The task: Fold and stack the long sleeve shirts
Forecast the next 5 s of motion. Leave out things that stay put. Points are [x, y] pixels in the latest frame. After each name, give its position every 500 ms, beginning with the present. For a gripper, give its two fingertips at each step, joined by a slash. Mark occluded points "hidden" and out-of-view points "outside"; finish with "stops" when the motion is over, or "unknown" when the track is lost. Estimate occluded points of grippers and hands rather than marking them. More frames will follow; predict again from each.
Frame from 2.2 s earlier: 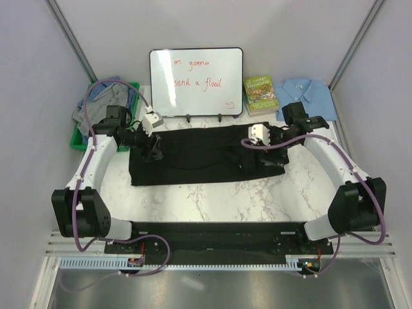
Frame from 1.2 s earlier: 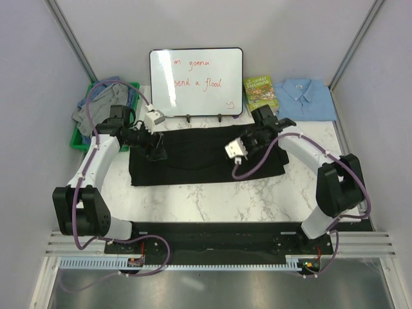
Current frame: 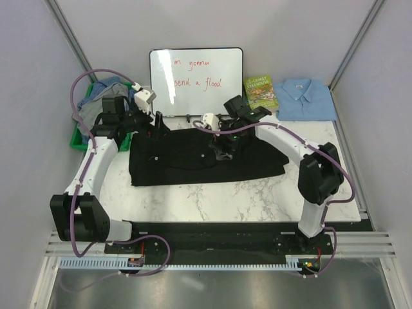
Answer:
robot's left gripper: [154, 120]/[170, 130] [179, 141]/[186, 145] [182, 141]/[189, 143] [190, 146]/[195, 148] [190, 146]/[195, 148] [187, 148]/[192, 150] [181, 147]/[187, 150] [178, 147]/[184, 149] [188, 131]/[195, 133] [198, 131]/[203, 130] [205, 132]/[205, 132]
robot's right gripper: [218, 158]/[221, 143] [223, 114]/[229, 104] [223, 129]/[223, 128] [249, 166]/[249, 166] [246, 172]/[243, 162] [224, 156]/[225, 148] [218, 166]/[218, 163] [216, 151]/[216, 150] [212, 132]/[213, 131] [208, 129]/[208, 128] [210, 136]/[214, 122]

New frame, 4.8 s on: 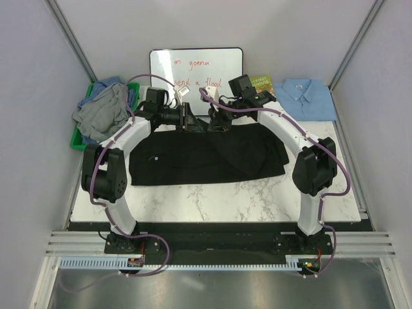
black long sleeve shirt: [207, 154] [207, 154] [207, 155] [208, 155] [210, 150] [210, 145] [207, 153] stops
robot's left gripper: [205, 131]/[206, 131] [205, 137]/[205, 137] [210, 151]/[210, 151] [210, 147]/[210, 148] [181, 109]/[190, 126] [164, 110]/[180, 123] [163, 118]/[180, 127] [166, 135]/[178, 128] [168, 151]/[179, 144] [191, 162]/[197, 166] [184, 172]/[191, 175]
robot's right gripper: [208, 130]/[208, 128] [224, 132]/[228, 116] [224, 152]/[219, 134] [218, 148]/[216, 143] [217, 104]/[217, 104] [208, 71]/[208, 71] [209, 118]/[209, 118] [199, 138]/[199, 138] [205, 171]/[204, 153] [239, 128]/[244, 121] [248, 151]/[251, 148]

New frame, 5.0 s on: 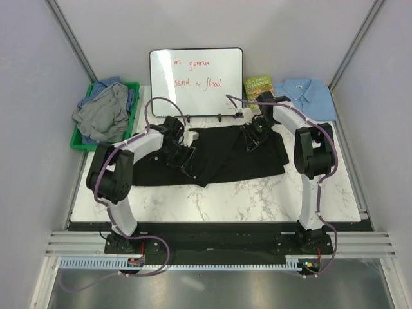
black long sleeve shirt: [207, 155] [207, 155] [207, 155] [207, 155] [209, 156] [213, 156] [216, 156] [232, 156] [241, 156] stops
robot's left gripper: [183, 172]/[191, 175] [186, 174]/[191, 175] [189, 177]/[189, 177] [162, 158]/[162, 158] [153, 152]/[153, 152] [150, 150]/[150, 150] [149, 147]/[154, 151] [160, 143]/[165, 148] [186, 151]/[189, 155] [151, 145]/[162, 153] [130, 164]/[145, 164]
robot's right gripper: [248, 151]/[251, 148] [251, 153]/[254, 151] [253, 154]/[256, 153] [254, 154]/[256, 153] [257, 157]/[259, 156] [253, 144]/[256, 142] [258, 156]/[260, 154] [285, 155]/[288, 154] [292, 151]/[297, 149] [260, 157]/[266, 151] [184, 186]/[183, 171]

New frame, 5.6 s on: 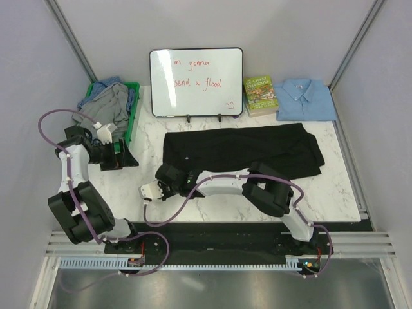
robot's left gripper: [123, 167]/[138, 164] [125, 167]/[138, 164] [135, 162]/[147, 161] [135, 160]/[145, 161] [147, 167]/[153, 165] [158, 177]/[165, 170] [165, 175]/[171, 168] [165, 175]/[172, 168] [169, 168]/[173, 164] [157, 152]/[164, 149] [170, 141]/[175, 142]
robot's right gripper: [169, 184]/[168, 180] [170, 153]/[170, 153] [188, 145]/[188, 145] [188, 166]/[190, 160] [192, 170]/[193, 166] [193, 178]/[194, 175] [196, 179]/[196, 177] [196, 179]/[196, 178] [196, 179]/[196, 178] [196, 181]/[196, 179] [217, 156]/[219, 151]

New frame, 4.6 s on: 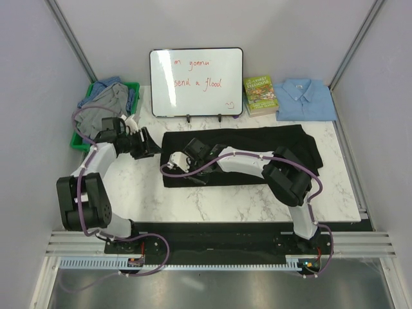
black long sleeve shirt: [240, 156] [239, 156] [240, 165] [242, 177] [239, 178] [239, 178] [241, 176] [243, 173] stops
robot's left gripper: [155, 154]/[163, 151] [175, 143]/[179, 145] [187, 163]/[188, 164] [194, 196]/[195, 197] [179, 160]/[185, 166] [179, 141]/[185, 159] [182, 161]/[177, 180] [178, 178]/[171, 192] [177, 186]/[169, 200] [180, 187]/[171, 201] [179, 196]/[178, 198]
robot's right gripper: [197, 183]/[197, 180] [230, 152]/[233, 147] [276, 167]/[280, 164] [288, 167]/[292, 165] [278, 161]/[281, 158] [274, 148]/[288, 135] [215, 195]/[216, 172] [209, 233]/[201, 214] [216, 235]/[206, 217] [215, 235]/[210, 226] [213, 234]/[213, 234]

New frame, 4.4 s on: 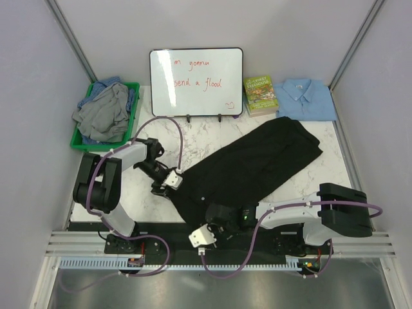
black long sleeve shirt: [243, 173] [245, 172] [247, 171] [247, 170] [249, 170] [255, 166] [265, 162] [268, 164] [269, 167] [269, 168] [248, 175]
robot's left gripper: [180, 186]/[171, 199] [179, 196]/[176, 200] [186, 186]/[186, 186] [186, 188]/[186, 188] [186, 189]/[186, 189] [197, 168]/[197, 168] [235, 148]/[235, 148] [248, 146]/[238, 162] [239, 124]/[237, 143] [204, 115]/[210, 131] [181, 120]/[192, 133]
robot's right gripper: [215, 235]/[210, 225] [214, 234]/[214, 234] [211, 216]/[211, 216] [213, 228]/[207, 212] [211, 223]/[210, 220] [214, 207]/[214, 207] [249, 186]/[249, 186] [271, 201]/[273, 182] [280, 172]/[289, 152] [271, 157]/[278, 151] [243, 171]/[245, 163]

